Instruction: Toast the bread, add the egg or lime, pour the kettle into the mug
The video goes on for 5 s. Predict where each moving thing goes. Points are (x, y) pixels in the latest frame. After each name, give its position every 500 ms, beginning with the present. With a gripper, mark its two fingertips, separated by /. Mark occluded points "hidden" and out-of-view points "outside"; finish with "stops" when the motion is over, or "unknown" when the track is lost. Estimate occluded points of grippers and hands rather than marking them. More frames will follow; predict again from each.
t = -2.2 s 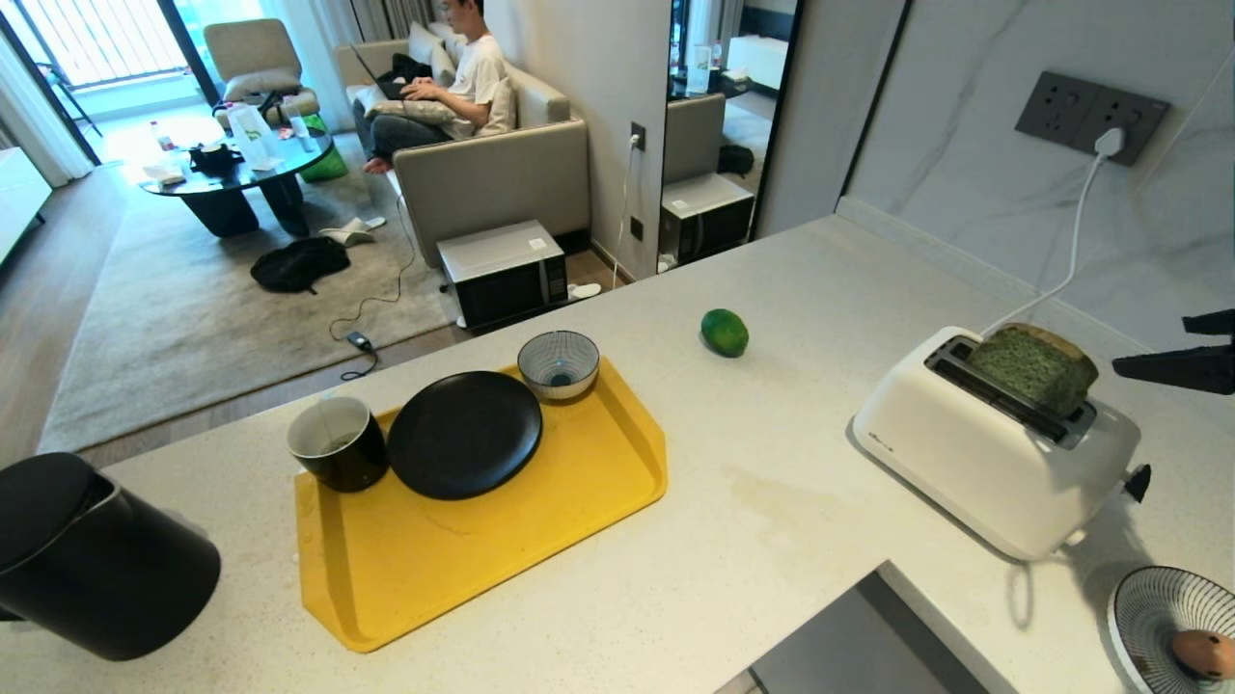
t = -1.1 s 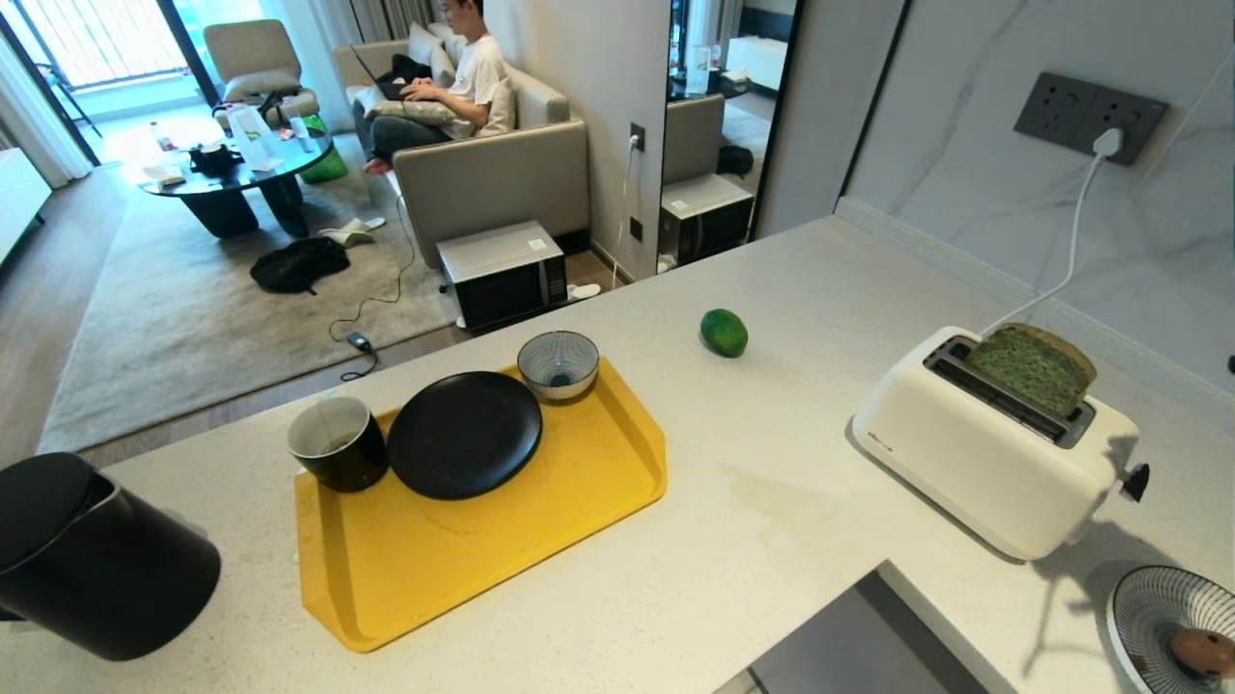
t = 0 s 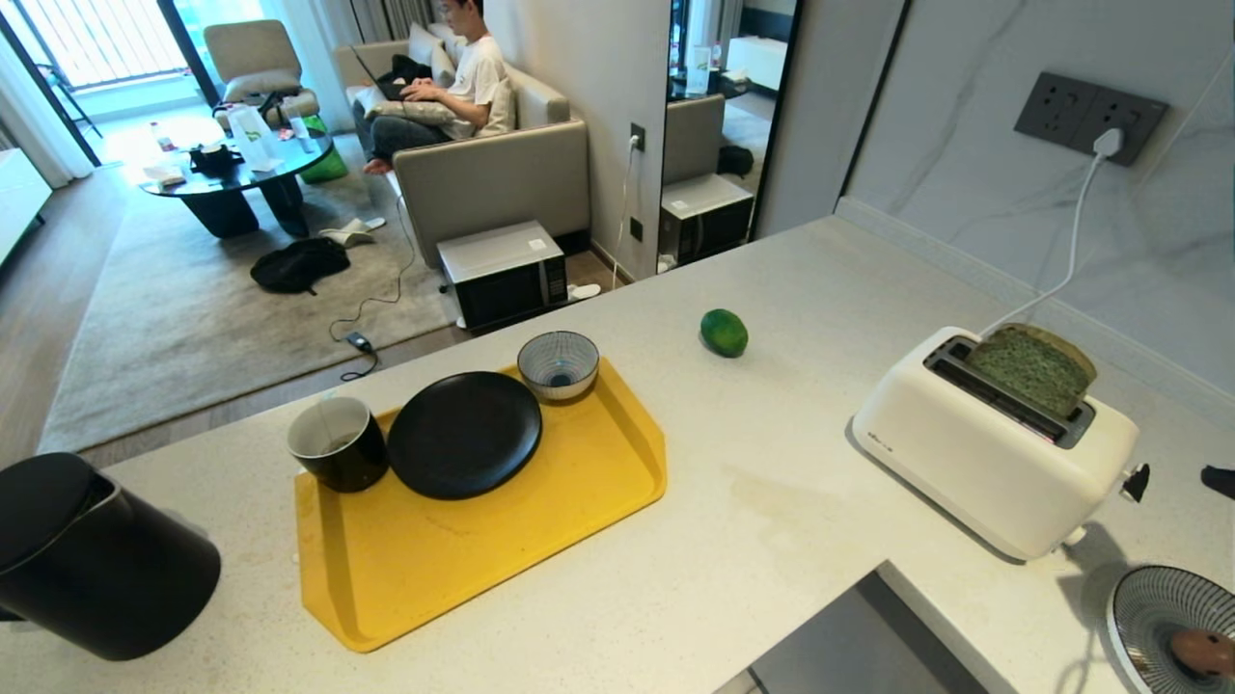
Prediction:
green bread slice: (1025, 384) (1025, 384) (1025, 384) (1025, 384) (1025, 384) (1024, 386) (1020, 390) (1016, 395) (1012, 400) stops
robot's right gripper: (1209, 471)/(1210, 470) (1188, 486)/(1190, 485) (1178, 495)/(1179, 494) (1162, 493)/(1164, 493) (1156, 476)/(1157, 476) (1140, 471)/(1141, 470) (1120, 485)/(1122, 485) (1110, 495)/(1111, 495) (1103, 504)/(1104, 503) stops

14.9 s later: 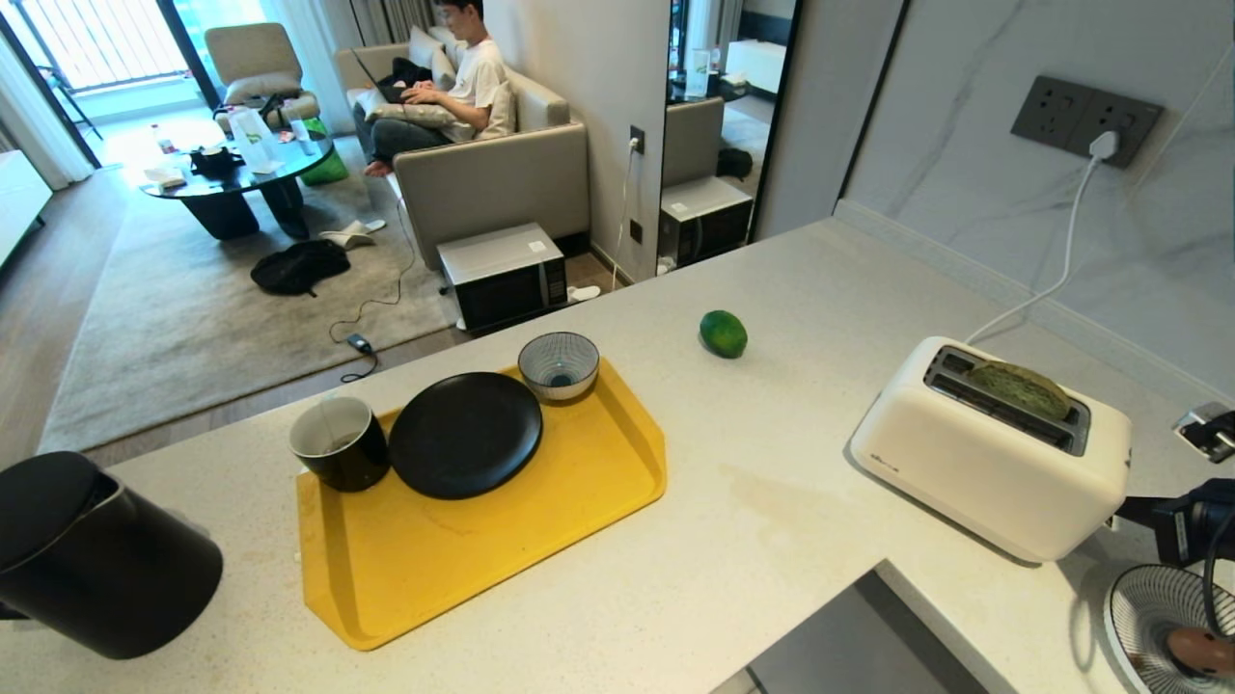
green bread slice: (1007, 411) (1011, 407) (1016, 402) (1022, 396) (1025, 393) (1025, 393) (1025, 393) (1025, 393) (1025, 392) (1025, 390) (1044, 368)
robot's right gripper: (1107, 502)/(1108, 501) (1123, 493)/(1124, 492) (1169, 475)/(1170, 474) (1207, 440)/(1228, 432) (1184, 415)/outside (1118, 399)/(1207, 348) (1072, 411)/(1140, 356) (1036, 392)/(1102, 344) (1020, 392)/(1083, 347) (1036, 380)/(1064, 361) (1065, 361)/(1067, 360)

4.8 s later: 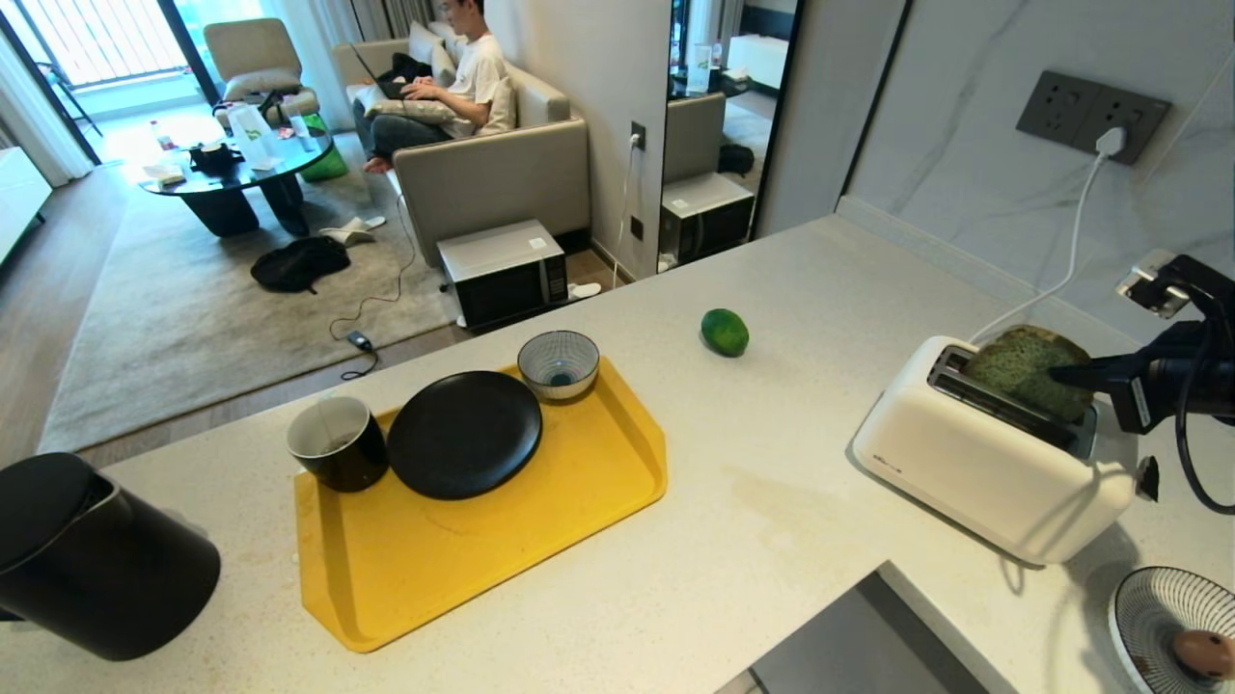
green bread slice: (1027, 382) (1075, 345) (1196, 251) hidden hidden hidden (1231, 225) (1226, 245) (1221, 257) (1213, 270) (1178, 298)
white toaster: (996, 451) (996, 451) (996, 451) (996, 451) (1058, 485) (1135, 528) (1180, 553) (1179, 553) (1182, 555) (1198, 588) (1222, 644)
robot's right gripper: (1054, 368)/(1057, 366) (1113, 326)/(1117, 325) outside outside outside outside outside outside outside outside outside

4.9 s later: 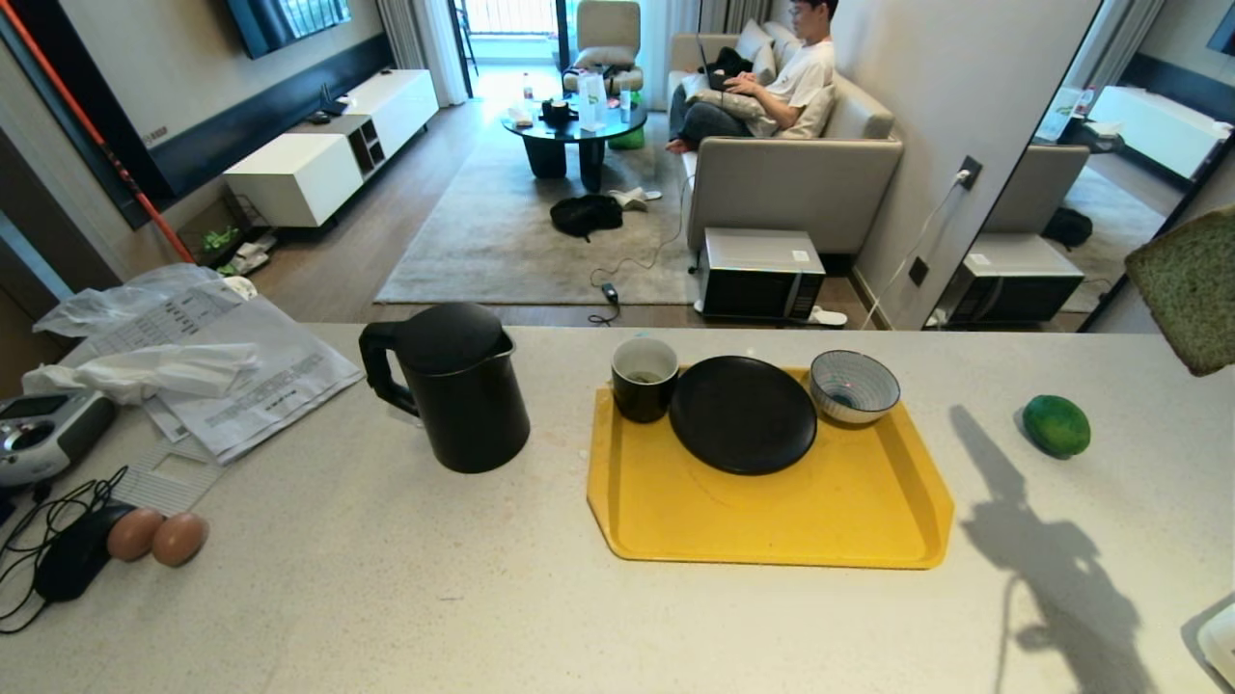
green bread slice: (1200, 291) (1032, 340) (882, 384) (835, 378) (797, 378) (772, 401) (752, 410) (738, 416) (727, 425) (723, 427) (736, 427)
robot's right gripper: outside (1071, 329)/(1075, 327) (909, 373)/(912, 370) (837, 358)/(840, 355) (805, 365)/(808, 362) (784, 400)/(787, 398) (752, 389)/(755, 388) (745, 405)/(749, 404) (730, 414)/(734, 414) (718, 413)/(721, 412) (759, 410)/(762, 410)

